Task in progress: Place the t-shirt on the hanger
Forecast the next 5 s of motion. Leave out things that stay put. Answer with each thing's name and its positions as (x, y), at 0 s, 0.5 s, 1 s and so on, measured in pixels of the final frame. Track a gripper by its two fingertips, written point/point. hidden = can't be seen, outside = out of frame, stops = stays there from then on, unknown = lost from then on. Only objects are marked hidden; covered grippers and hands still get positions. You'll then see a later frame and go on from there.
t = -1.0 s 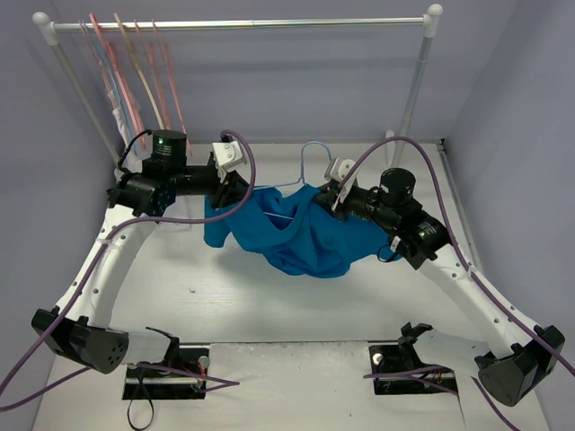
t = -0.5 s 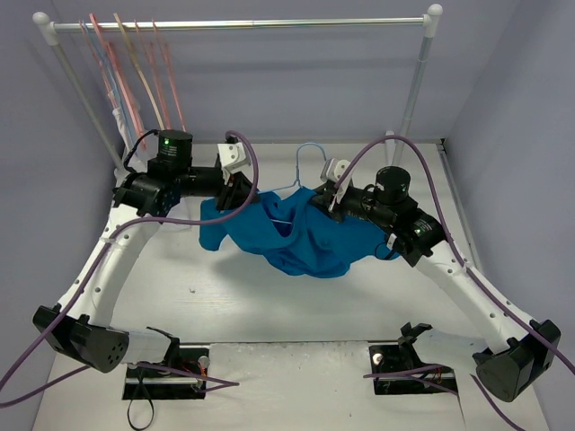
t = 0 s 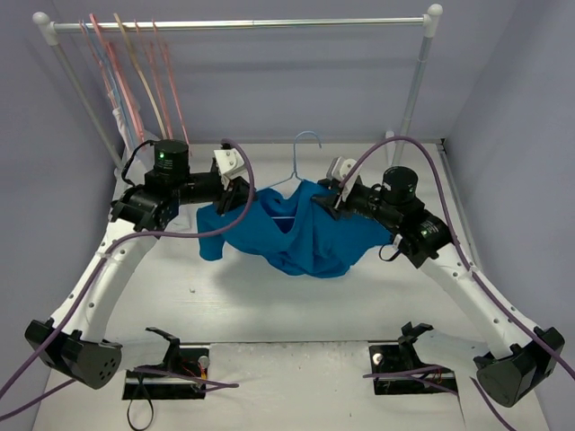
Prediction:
teal t-shirt: (296, 230) (275, 207) (261, 168) (249, 140) (240, 173) (237, 171) (235, 169) (234, 171) (229, 167) stops
light blue hanger: (294, 192) (282, 148) (263, 97) (244, 68) (231, 83) (214, 75) (204, 74) (203, 80) stops
robot's left gripper: (259, 195)/(260, 196) (248, 167)/(249, 169) (213, 88)/(215, 89) (215, 104)/(216, 106) (215, 103)/(217, 103) (207, 82)/(208, 82) (203, 89)/(205, 89) (202, 97)/(208, 98) (179, 80)/(207, 82) (121, 193)/(158, 191) (101, 257)/(138, 252)
robot's right gripper: (311, 196)/(316, 185) (334, 184)/(347, 165) (354, 167)/(374, 147) (351, 170)/(371, 151) (346, 175)/(365, 156) (344, 177)/(363, 159) (343, 182)/(361, 164) (345, 187)/(364, 168) (343, 186)/(376, 160) (374, 177)/(414, 168) (403, 195)/(445, 197)

